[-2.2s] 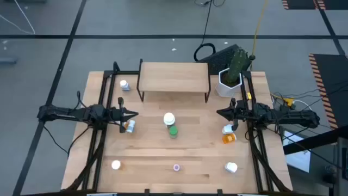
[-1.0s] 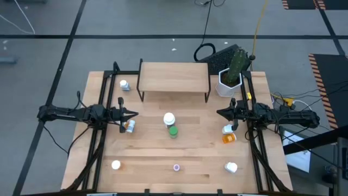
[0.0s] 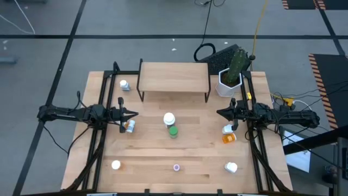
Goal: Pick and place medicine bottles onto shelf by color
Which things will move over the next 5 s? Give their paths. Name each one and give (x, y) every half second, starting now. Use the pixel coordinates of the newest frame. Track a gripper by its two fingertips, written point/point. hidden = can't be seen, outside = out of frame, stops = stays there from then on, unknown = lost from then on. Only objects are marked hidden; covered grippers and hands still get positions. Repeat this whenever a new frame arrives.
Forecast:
large white bottle with maroon label: (169, 120) (169, 120) (169, 120) (169, 120) (169, 120) (169, 120) (169, 120) (174, 110) (186, 83) (192, 72) (198, 65)
robot's left gripper: (139, 114)/(139, 114) (139, 114)/(139, 114) (139, 114)/(139, 114) (139, 113)/(139, 114) (135, 108)/(136, 109) (135, 107)/(135, 107) (135, 106)/(136, 107) (136, 106)/(136, 107) (135, 103)/(135, 103) (134, 98)/(134, 99) (132, 94)/(132, 94)
robot's right gripper: (217, 112)/(217, 112) (217, 112)/(217, 112) (217, 112)/(217, 112) (212, 108)/(213, 102) (187, 108)/(188, 99) (171, 118)/(168, 107) (168, 124)/(165, 112) (167, 122)/(165, 113) (180, 88)/(182, 79) (197, 60)/(201, 53) (197, 59)/(200, 53)

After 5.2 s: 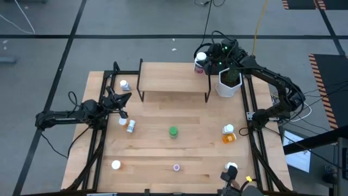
green-capped bottle: (173, 132) (173, 132) (173, 132) (173, 132) (173, 132) (173, 132) (173, 132) (175, 131) (192, 98) (198, 80) (199, 76)
robot's left gripper: (132, 93)/(132, 94) (133, 95)/(133, 95) (135, 96)/(136, 100) (147, 101)/(148, 108) (160, 104)/(161, 110) (160, 100)/(161, 107) (160, 99)/(162, 106) (160, 100)/(162, 106) (160, 99)/(161, 105) stops
robot's right gripper: (197, 60)/(201, 53) (201, 57)/(205, 48) (198, 94)/(200, 83) (192, 118)/(194, 107) (177, 134)/(177, 124) (170, 135)/(172, 125) (171, 135)/(173, 125) (172, 135)/(172, 128) (191, 99)/(192, 92) (197, 76)/(199, 70) (197, 71)/(200, 66)

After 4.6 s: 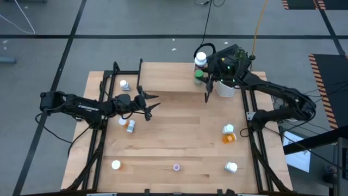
robot's right gripper: (197, 75)/(199, 69) (198, 71)/(200, 66) (199, 71)/(202, 64) (202, 74)/(205, 67) (203, 74)/(206, 69) (202, 72)/(205, 68) (203, 97)/(204, 91) (220, 132)/(220, 123) (229, 133)/(230, 123) (228, 133)/(229, 124) (227, 132)/(227, 127)

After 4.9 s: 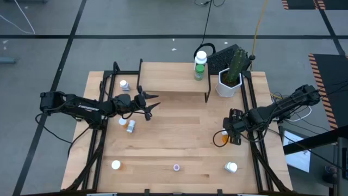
small white bottle: (227, 131) (210, 115) (200, 97) (198, 84) stops
robot's right gripper: (228, 133)/(228, 127) (213, 124)/(214, 118) (198, 94)/(200, 88) (201, 82)/(204, 76) (201, 84)/(203, 78) (200, 84)/(202, 76) (204, 84)/(206, 76) (201, 105)/(203, 97) (198, 116)/(199, 108) (198, 119)/(199, 112) (198, 124)/(198, 116)

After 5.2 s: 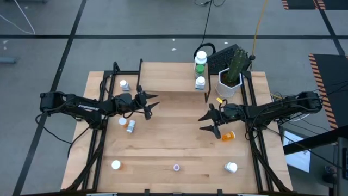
small purple-capped bottle: (177, 168) (177, 168) (177, 168) (177, 168) (177, 168) (177, 168) (177, 168) (177, 168) (175, 153) (172, 131) (172, 123)
robot's left gripper: (158, 96)/(160, 102) (158, 96)/(160, 102) (158, 96)/(160, 102) (158, 96)/(160, 102) (158, 96)/(160, 102) (158, 97)/(160, 102) (159, 97)/(160, 103) (159, 97)/(161, 103) (159, 98)/(161, 103) (164, 112)/(163, 119) (173, 117)/(172, 128)
robot's right gripper: (199, 128)/(198, 120) (199, 129)/(198, 122) (195, 130)/(194, 123) (187, 141)/(185, 134) (182, 146)/(179, 138) (181, 154)/(177, 148) (179, 168)/(173, 163) (178, 170)/(174, 167) (176, 161)/(172, 157) (172, 129)/(172, 125) (172, 124)/(172, 120)

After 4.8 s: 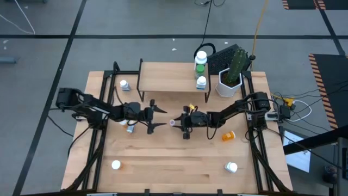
small purple-capped bottle: (172, 123) (172, 122) (172, 122) (172, 122) (174, 115) (177, 100) (180, 85) (186, 70) (187, 64) stops
robot's left gripper: (168, 114)/(167, 124) (175, 119)/(174, 128) (174, 117)/(174, 124) (174, 116)/(174, 124) (174, 118)/(174, 123) (174, 113)/(174, 119) (183, 90)/(184, 96) (188, 62)/(191, 67) (188, 61)/(191, 65) stops
robot's right gripper: (172, 125)/(172, 121) (171, 124)/(172, 120) (171, 124)/(171, 119) (171, 124)/(172, 119) (172, 124)/(172, 119) (177, 122)/(179, 115) (187, 128)/(189, 122) stops

